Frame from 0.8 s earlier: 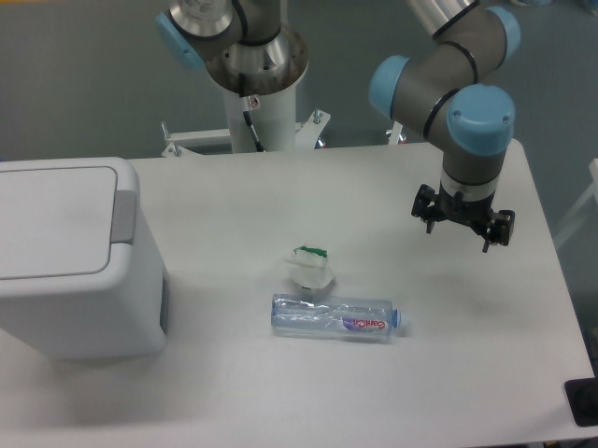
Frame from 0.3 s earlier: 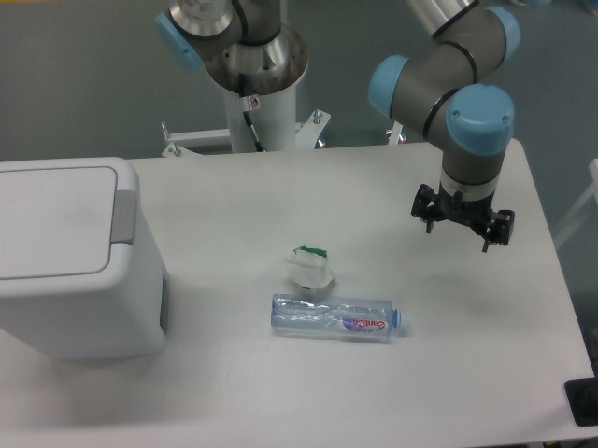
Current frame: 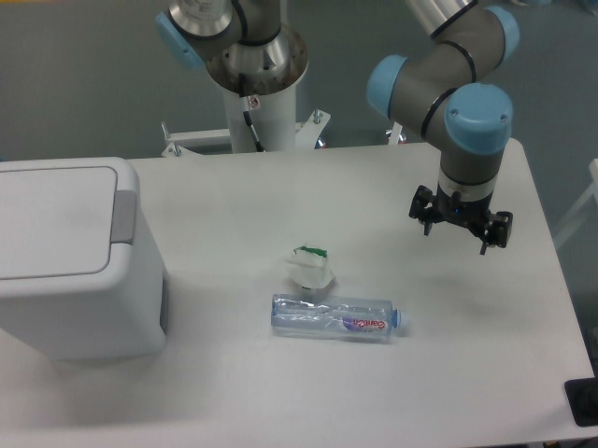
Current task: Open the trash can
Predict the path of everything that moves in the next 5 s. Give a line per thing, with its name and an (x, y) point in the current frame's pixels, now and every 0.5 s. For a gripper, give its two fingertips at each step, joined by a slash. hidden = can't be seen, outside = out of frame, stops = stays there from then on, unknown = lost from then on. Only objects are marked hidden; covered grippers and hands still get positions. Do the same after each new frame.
gripper: (483, 260)/(429, 243) (455, 274)/(397, 260) (415, 277)/(352, 270) (321, 275)/(250, 265) (241, 242)/(170, 227) (210, 248)/(140, 229) (193, 249)/(125, 229) (192, 249)/(123, 230) (193, 251)/(124, 232) (194, 250)/(124, 230) (295, 239)/(223, 236)

